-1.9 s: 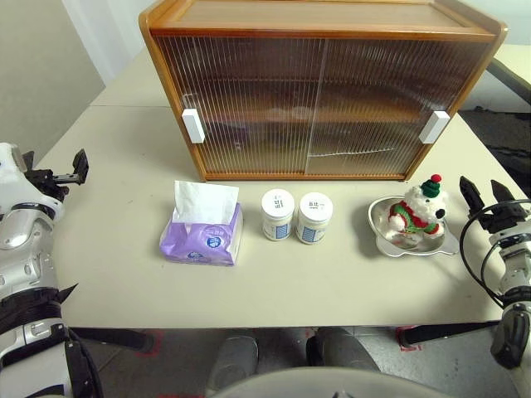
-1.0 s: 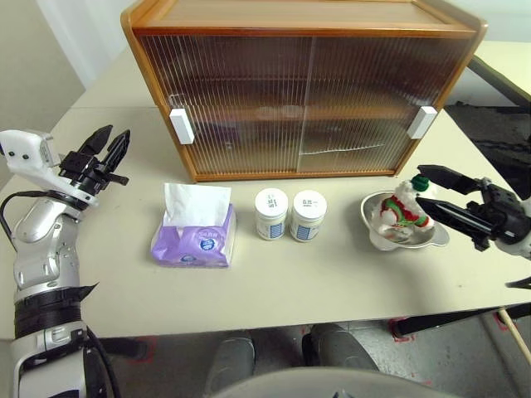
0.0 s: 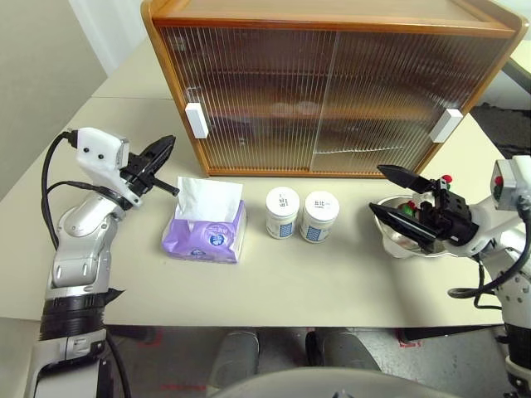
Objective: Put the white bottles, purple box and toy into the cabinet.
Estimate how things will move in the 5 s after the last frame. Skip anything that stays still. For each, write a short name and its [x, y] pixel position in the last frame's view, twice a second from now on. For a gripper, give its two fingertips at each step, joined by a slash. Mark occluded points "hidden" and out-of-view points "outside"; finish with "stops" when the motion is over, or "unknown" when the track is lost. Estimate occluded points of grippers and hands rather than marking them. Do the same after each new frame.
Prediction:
ribbed glass sliding door: [253, 100] [254, 101] [265, 101] [280, 100] [317, 102] [356, 102] [374, 101] [372, 100] stops
left gripper: [172, 135]/[175, 138] [179, 124]/[183, 126] [195, 125]/[198, 128] [213, 124]/[217, 126] [246, 122]/[249, 125] [282, 121]/[285, 124] [299, 119]/[301, 122] [229, 125]/[247, 150] [169, 184]/[195, 205] [166, 226]/[184, 238] [183, 224]/[187, 226]
right gripper: [369, 204]/[377, 167] [358, 195]/[368, 157] [355, 191]/[366, 153] [352, 189]/[363, 151] [357, 194]/[369, 157] [364, 198]/[377, 161] [370, 208]/[384, 170] [370, 207]/[380, 166] [365, 212]/[371, 167] [359, 242]/[358, 190] [361, 247]/[358, 194]

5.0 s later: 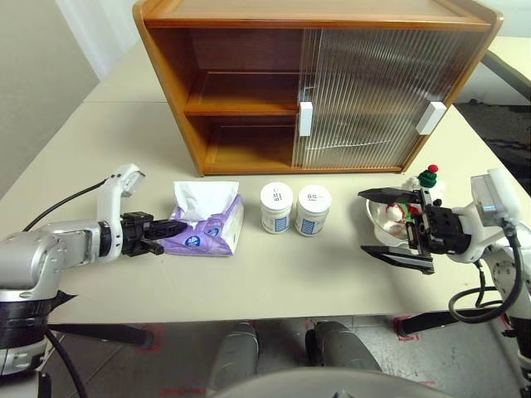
purple tissue pack: [202, 224] [212, 141] [226, 102] [241, 72] [245, 75] [249, 73] [247, 72] [251, 72] [250, 71] [244, 67] [239, 66]
left gripper: [183, 224]/[187, 226] [192, 153]/[197, 155] [204, 111]/[208, 113] [216, 75]/[220, 79] [222, 83]/[227, 86] [227, 77]/[232, 78] [217, 68]/[241, 60] [228, 112]/[237, 112] [236, 107]/[241, 108] [241, 92]/[246, 94] [242, 84]/[246, 86]
right gripper: [361, 247]/[358, 194] [358, 242]/[356, 191] [358, 239]/[356, 188] [358, 237]/[357, 187] [353, 233]/[354, 182] [349, 230]/[352, 180] [346, 228]/[349, 177] [346, 228]/[348, 177] [346, 229]/[347, 179] [353, 198]/[359, 154] [357, 185]/[366, 146]

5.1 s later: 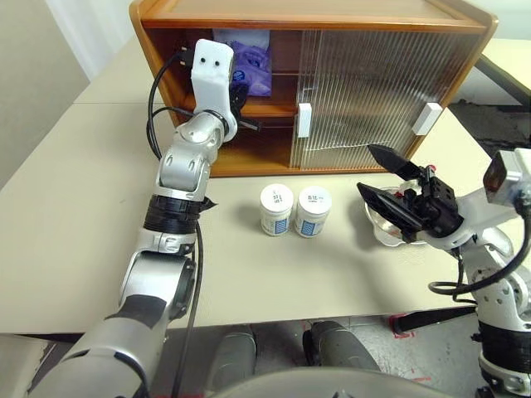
ribbed glass sliding door: [369, 99] [364, 98] stops
purple tissue pack: [238, 66] [232, 66] [225, 66] [224, 66] [224, 67] stops
white bottle with blue label: [276, 210] [272, 210] [268, 211] [267, 211] [267, 211] [256, 197] [229, 163] [228, 155] [226, 147] [233, 140] [233, 139]
left gripper: [242, 83]/[246, 85] [235, 126]/[246, 141] [227, 170]/[246, 197] [242, 199]/[259, 230] [259, 206]/[276, 234] [249, 194]/[268, 215] [217, 163]/[245, 176] [216, 157]/[242, 166] [214, 151]/[240, 156] [221, 145]/[246, 148] [214, 143]/[251, 144]
right gripper: [358, 183]/[368, 146] [352, 181]/[365, 144] [347, 179]/[363, 143] [346, 181]/[362, 144] [346, 183]/[362, 146] stops

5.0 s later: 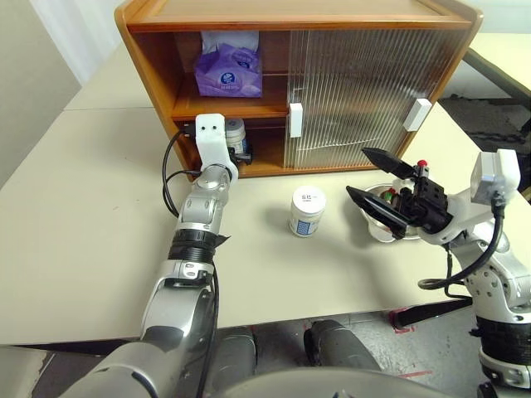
white bottle with blue label: [233, 139] [232, 139] [233, 139] [235, 139] [234, 139] [237, 138] [247, 136] [252, 135] [254, 134] [261, 133] [272, 132]
left gripper: [214, 143]/[251, 144] [211, 153]/[244, 155] [208, 150]/[229, 151] [206, 147]/[214, 148] [212, 144]/[217, 144] [221, 141]/[225, 141] [231, 138]/[235, 138] [235, 137]/[239, 137] [237, 135]/[241, 135] [246, 133]/[251, 133] [258, 133]/[262, 134]
right gripper: [346, 187]/[362, 149] [344, 179]/[361, 143] [346, 185]/[361, 147] [347, 190]/[362, 152] [349, 193]/[363, 155] [349, 193]/[363, 155] [348, 190]/[364, 153] [348, 192]/[363, 154] [351, 197]/[366, 159] [345, 183]/[363, 145] [342, 179]/[361, 142]

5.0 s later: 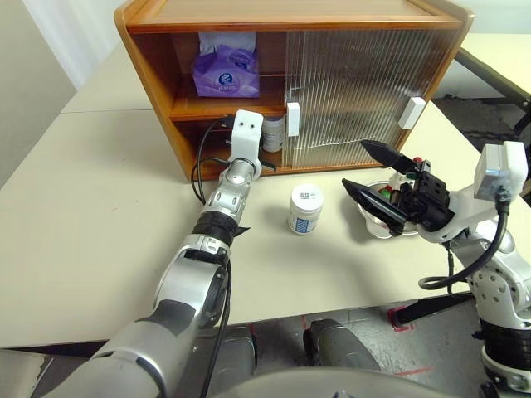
ribbed glass sliding door: [355, 96] [350, 95] [359, 95] [360, 95] [362, 95] [362, 95] [362, 95] [367, 94] [361, 91] [368, 90] [370, 91]
purple tissue pack: [227, 68] [218, 68] [226, 66] [226, 66] [228, 66] [228, 66] [229, 66] [240, 64] [241, 61] [238, 58] [237, 58]
white bottle with blue label: [272, 132] [267, 132] [274, 131] [274, 131] [275, 131] [275, 131] [275, 131] [283, 128] stops
white bottle with blue label: [305, 209] [301, 211] [307, 210] [307, 210] [308, 210] [300, 205] [258, 180] [247, 167] [237, 150] [233, 140] [239, 139]
left gripper: [258, 133]/[262, 134] [247, 139]/[252, 141] [242, 170]/[263, 198] [271, 190]/[283, 225] [294, 200]/[306, 234] [293, 200]/[310, 225] [249, 177]/[273, 192] [236, 168]/[262, 177] [226, 153]/[252, 160] [223, 144]/[250, 150] [228, 144]/[254, 149]
right gripper: [342, 179]/[361, 142] [341, 180]/[359, 142] [344, 184]/[360, 146] [344, 199]/[357, 161] [344, 205]/[356, 167] [348, 212]/[359, 172] stops

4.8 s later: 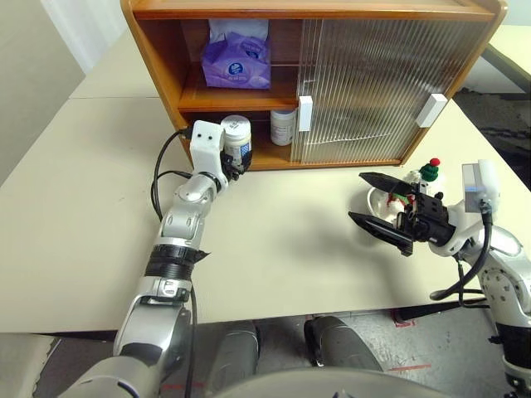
ribbed glass sliding door: [372, 91] [368, 90] [367, 90] [366, 90] [365, 90] [365, 90] [365, 90] [365, 90] [366, 91] [364, 91] [361, 90]
left gripper: [227, 145]/[252, 150] [231, 143]/[256, 148] [226, 140]/[251, 144] [224, 138]/[250, 142] [219, 136]/[256, 139] [229, 150]/[262, 155] [239, 164]/[267, 170] [258, 164]/[274, 169] [288, 151]/[295, 154] [314, 133]/[319, 135] [312, 116]/[316, 119]

